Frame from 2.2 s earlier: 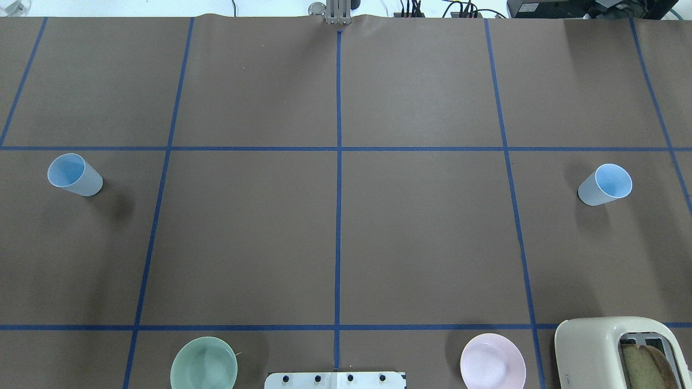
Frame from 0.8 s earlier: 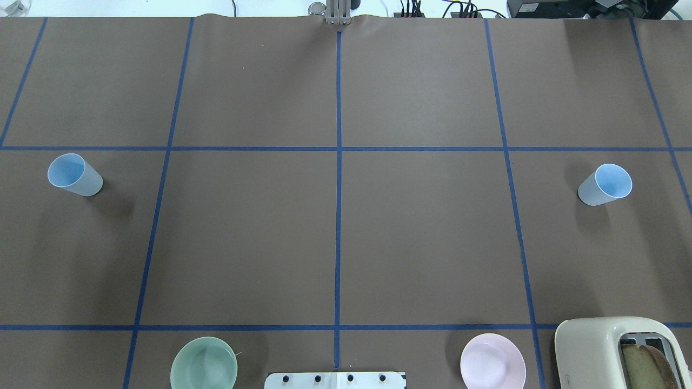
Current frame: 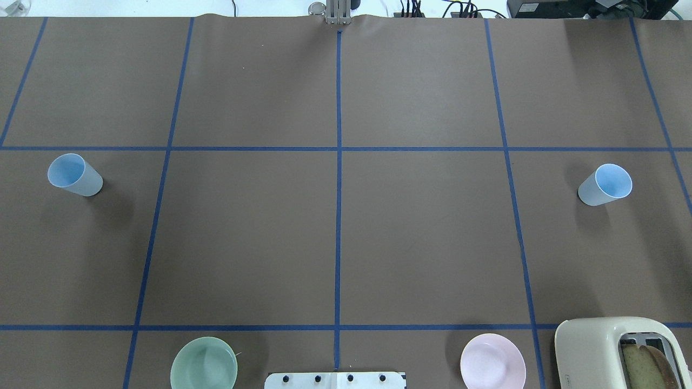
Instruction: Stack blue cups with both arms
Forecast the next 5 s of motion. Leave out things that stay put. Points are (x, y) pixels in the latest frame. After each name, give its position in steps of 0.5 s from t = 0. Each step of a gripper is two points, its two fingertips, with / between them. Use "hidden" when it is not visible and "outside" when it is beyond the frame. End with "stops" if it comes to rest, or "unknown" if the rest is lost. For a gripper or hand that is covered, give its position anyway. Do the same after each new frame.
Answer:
light blue cup: (76, 175) (76, 175) (76, 175) (81, 174) (86, 173) (122, 174) (221, 180) (303, 196) (334, 216) (335, 222) (334, 223)
robot's left gripper: outside (13, 128)/(52, 135) (28, 147)/(60, 155) (45, 163)/(60, 168) (61, 166)/(62, 166) (103, 143)/(104, 144) (224, 161)/(225, 161) (305, 199)/(306, 199) (318, 214)/(319, 214) (318, 216)/(325, 217) (294, 201)/(335, 206)

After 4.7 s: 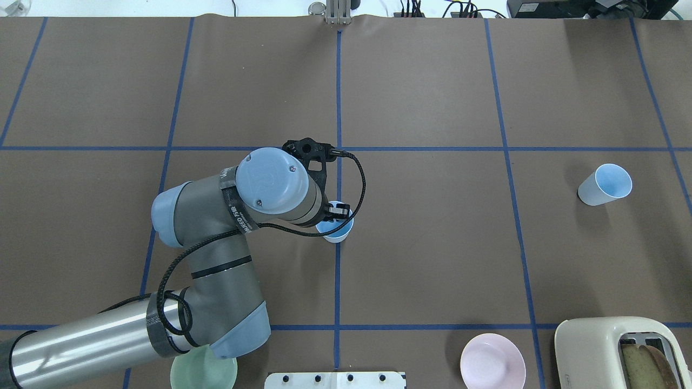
light blue cup: (604, 185) (604, 185) (604, 185) (604, 185) (604, 185) (604, 185) (603, 184) (597, 182) (580, 165) (474, 128) (382, 146)
robot's left gripper: (313, 215)/(330, 217) (273, 185)/(316, 192) (140, 113)/(184, 126) outside outside outside outside outside outside outside outside
robot's right gripper: outside outside outside (652, 152)/outside (631, 168)/(672, 164) (616, 175)/(656, 170) (613, 182)/(639, 178) (611, 177)/(613, 176) (588, 153)/(589, 153) (490, 123)/(492, 124) (396, 152)/(398, 152)

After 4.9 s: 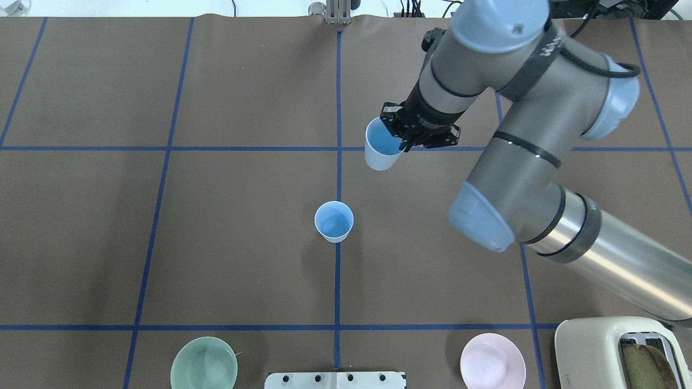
light blue cup: (384, 144) (366, 168) (349, 192) (331, 217) stops
robot's right gripper: (404, 147)/(405, 147) (355, 191)/(356, 191) (351, 209)/(352, 210) (348, 218)/(349, 218) (339, 214)/(362, 220) (352, 178)/(397, 189) (475, 103)/(523, 102) (653, 96)/outside outside outside outside

